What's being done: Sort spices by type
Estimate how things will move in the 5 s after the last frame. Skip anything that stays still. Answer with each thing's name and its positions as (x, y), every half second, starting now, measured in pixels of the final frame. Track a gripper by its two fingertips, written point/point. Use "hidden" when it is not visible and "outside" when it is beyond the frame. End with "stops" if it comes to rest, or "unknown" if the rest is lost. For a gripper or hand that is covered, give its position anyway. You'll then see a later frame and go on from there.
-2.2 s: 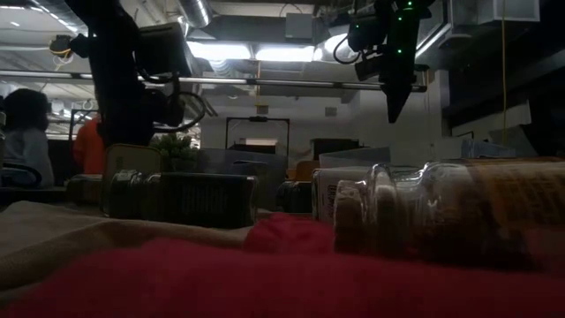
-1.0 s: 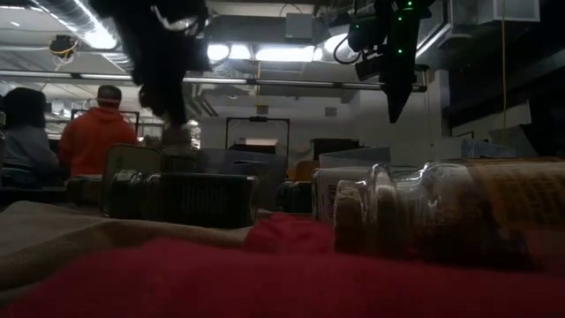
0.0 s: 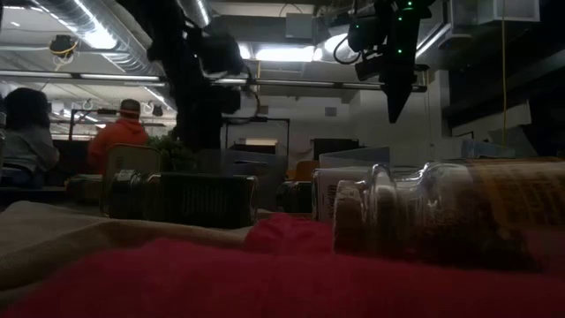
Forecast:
robot's left gripper: (211, 169)/(217, 167) (210, 182)/(216, 182) (211, 171)/(216, 170) (228, 135)/(231, 131) (240, 82)/(243, 73) (236, 107)/(237, 100) stops
robot's right gripper: (396, 119)/(397, 119) (396, 119)/(397, 119) (396, 119)/(397, 119) (398, 114)/(398, 114) (439, 83)/(439, 85) (517, 57)/(508, 65) outside outside outside outside outside

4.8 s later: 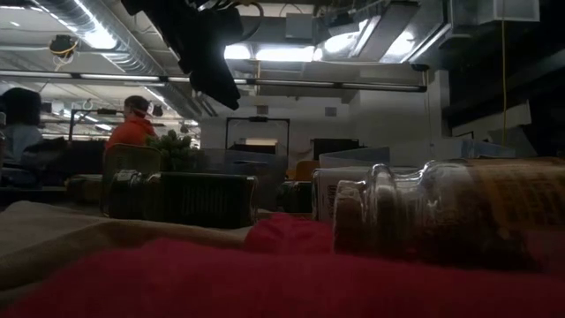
red rectangular spice tin: hidden hidden hidden hidden hidden hidden hidden hidden (440, 83) (346, 43) (296, 2)
robot's left gripper: (237, 108)/(237, 100) (237, 105)/(236, 97) (237, 105)/(236, 97) (248, 97)/(249, 87) (248, 96)/(248, 87) (247, 96)/(248, 87) (248, 96)/(248, 87) (248, 96)/(248, 87) (271, 66)/(271, 52) (264, 27)/(261, 9) (224, 0)/outside
robot's right gripper: outside outside outside outside outside outside outside outside/(558, 104) (460, 85)/(443, 85) (348, 36)/(337, 35) outside

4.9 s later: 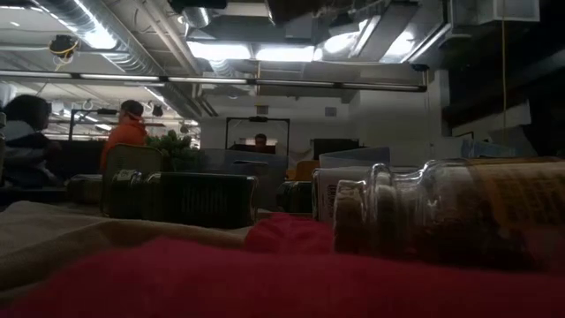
robot's left gripper: (226, 5)/outside outside (245, 22)/(240, 18) (246, 21)/(240, 18) (251, 9)/(246, 5) outside outside outside outside outside outside

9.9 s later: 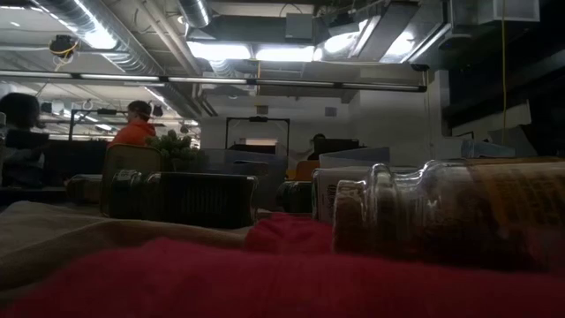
red rectangular spice tin: hidden hidden hidden hidden hidden hidden (253, 14) (280, 57) (278, 110) (277, 152) (279, 152)
robot's left gripper: outside outside outside outside outside outside outside/(235, 7) (270, 47)/(265, 66) (289, 102)/(277, 118) (284, 130)/(270, 143) (288, 131)/(275, 145)
robot's right gripper: outside outside outside outside outside outside (311, 22)/(309, 17) outside/(359, 1) outside outside (368, 34)/(363, 37)

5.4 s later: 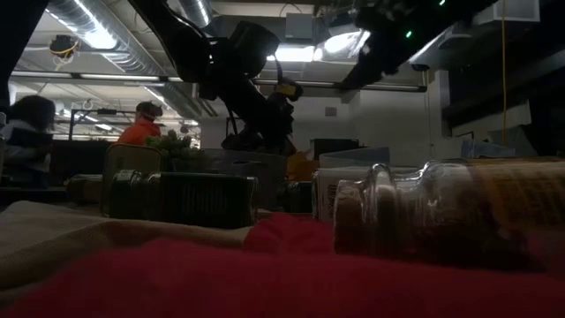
red rectangular spice tin: (282, 152) (282, 153) (282, 158) (281, 164) (289, 155) (291, 162) (298, 171) stops
robot's left gripper: (290, 131)/(277, 145) (291, 132)/(278, 146) (290, 138)/(276, 152) (291, 143)/(276, 156) (298, 139)/(282, 157) (299, 140)/(282, 158) (298, 141)/(282, 159) (298, 133)/(284, 151) (296, 111)/(286, 131) (277, 83)/(275, 102) (231, 101)/(239, 100)
robot's right gripper: (340, 87)/(344, 87) (305, 134)/(314, 131) (294, 152)/(304, 148) (297, 159)/(305, 155) (297, 160)/(305, 156) (297, 161)/(305, 156) (301, 164)/(308, 159) (308, 147)/(315, 142) (326, 115)/(332, 113) (337, 93)/(339, 101) (336, 86)/(336, 95)

